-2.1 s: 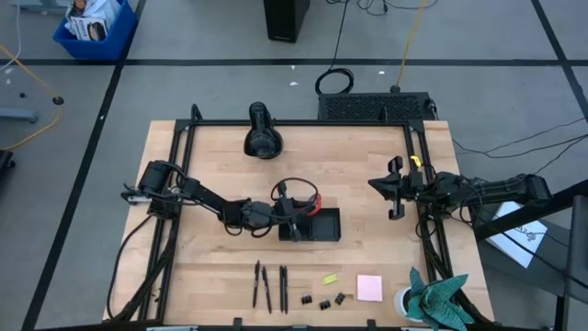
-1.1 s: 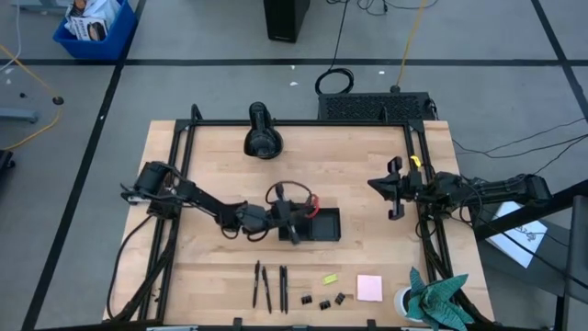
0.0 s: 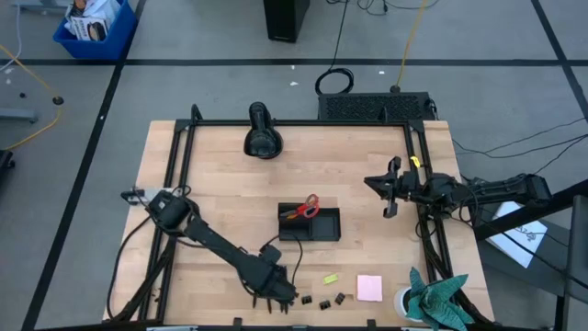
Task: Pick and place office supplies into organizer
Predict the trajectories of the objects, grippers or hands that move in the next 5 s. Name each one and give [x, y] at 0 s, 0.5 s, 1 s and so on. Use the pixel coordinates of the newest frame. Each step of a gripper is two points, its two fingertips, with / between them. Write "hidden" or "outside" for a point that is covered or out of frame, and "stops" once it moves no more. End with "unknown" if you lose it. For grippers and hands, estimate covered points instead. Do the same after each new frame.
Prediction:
black pen: [256, 284] hidden hidden hidden [270, 260] [289, 251] [313, 240] [337, 229] [334, 210] [325, 189] [315, 196]
robot's left gripper: [257, 270]/[258, 270] [260, 270]/[270, 272] [251, 275]/[264, 278] [254, 277]/[261, 280] [274, 260]/[275, 261] [288, 243]/[288, 244] [291, 217]/[292, 217] [343, 218]/[343, 219] [358, 204]/[357, 205] [335, 187]/[335, 188] [315, 213]/[315, 214]
robot's right gripper: [365, 182]/[365, 180] [365, 182]/[366, 178] [366, 183]/[366, 179] [365, 186]/[365, 182] [364, 190]/[364, 187] [364, 190]/[364, 186] [366, 188]/[366, 184] [369, 190]/[368, 186] [369, 194]/[368, 190] [367, 196]/[366, 192] [363, 197]/[362, 193]

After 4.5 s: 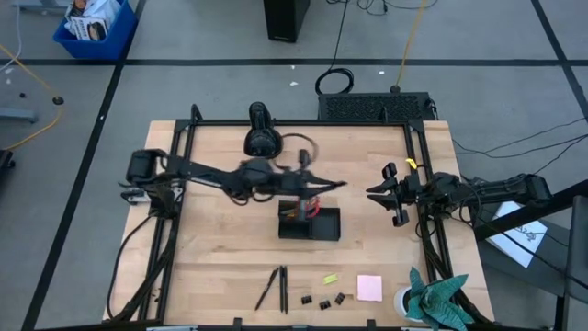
black pen: [325, 189] [315, 196] [306, 203] [297, 209] [294, 211] [294, 211] [294, 211] [294, 211] [294, 211] hidden hidden
black pen: [267, 289] [267, 289] [267, 289] [267, 289] [267, 289] [267, 289] hidden hidden [278, 258] [303, 231] [307, 209]
black pen: [286, 290] [286, 290] [286, 290] [286, 290] [286, 290] [286, 290] [288, 290] [291, 290] [299, 290] stops
robot's left gripper: [335, 187]/[335, 188] [315, 213]/[315, 214] [303, 203]/[303, 203] [303, 205]/[303, 210] [298, 210]/[299, 219] [273, 265]/[277, 272] [265, 275]/[273, 285] [267, 275]/[267, 276] [285, 249]/[286, 250] [310, 224]/[310, 225] [309, 204]/[309, 205]
robot's right gripper: [367, 196]/[366, 192] [363, 197]/[362, 193] [372, 179]/[372, 175] [366, 184]/[366, 180] [365, 185]/[365, 181] [366, 184]/[366, 180] [372, 179]/[372, 175] [369, 181]/[369, 177] [367, 183]/[367, 179] stops

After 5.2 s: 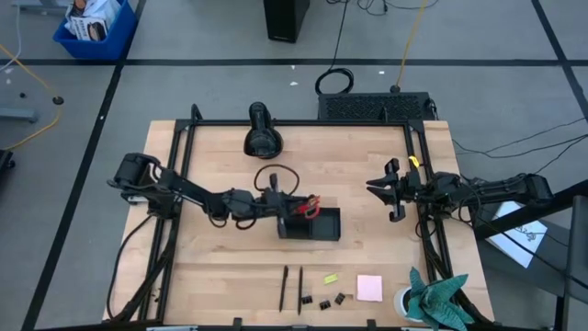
robot's left gripper: [307, 201]/[307, 201] [310, 207]/[310, 209] [309, 201]/[311, 211] [299, 215]/[301, 223] [299, 266]/[299, 267] [298, 296]/[298, 297] [293, 300]/[293, 300] [280, 294]/[280, 294] [292, 286]/[292, 287] [282, 278]/[289, 285] [282, 272]/[290, 279]

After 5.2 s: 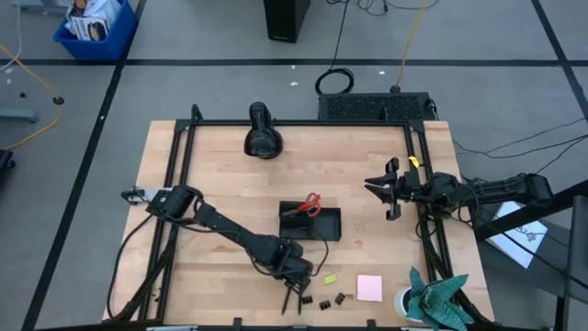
black pen: [288, 292] [288, 291] [287, 291] [287, 291] [288, 290] [288, 260] [287, 230] [287, 200] [293, 205] [297, 204] [298, 202]
robot's left gripper: [283, 272]/[291, 279] [263, 270]/[271, 278] [287, 270]/[293, 278] [292, 277]/[298, 284] [284, 280]/[289, 288] [280, 281]/[281, 282] [299, 241]/[300, 242] [291, 196]/[292, 198] [301, 202]/[301, 203] [306, 202]/[306, 203] [305, 199]/[305, 200]

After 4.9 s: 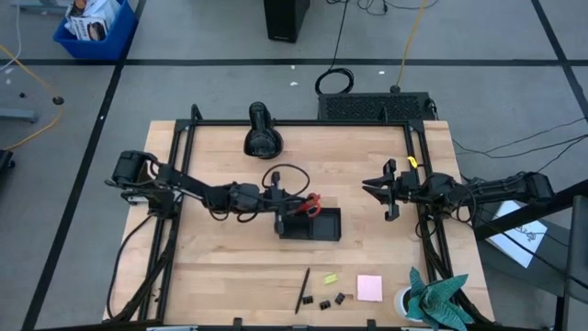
robot's left gripper: [305, 200]/[305, 201] [304, 201]/[304, 202] [304, 202]/[304, 204] [303, 203]/[303, 205] [302, 204]/[302, 206] [301, 205]/[301, 207] [302, 203]/[303, 211] [308, 246]/[308, 251] [314, 282]/[314, 282] [308, 283]/[308, 284] [292, 284]/[292, 284]

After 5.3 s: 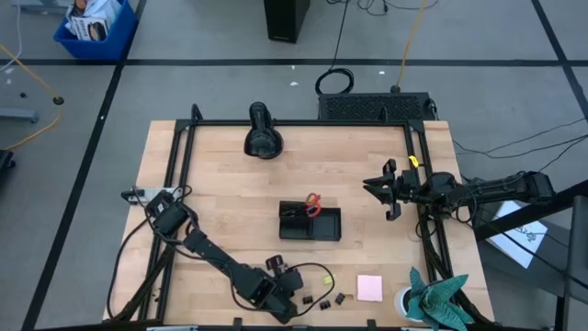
black pen: hidden [283, 286] [275, 286] [269, 287] hidden [266, 287] [266, 287] [266, 287] hidden [293, 231] [294, 211]
robot's left gripper: [288, 285]/[288, 285] [285, 296]/[285, 296] [272, 297]/[273, 298] [270, 295]/[270, 296] [284, 279]/[285, 279] [267, 278]/[269, 280] [263, 269]/[274, 278] [263, 272]/[267, 275] [274, 256]/[275, 258] [299, 230]/[300, 231] [305, 206]/[305, 207]

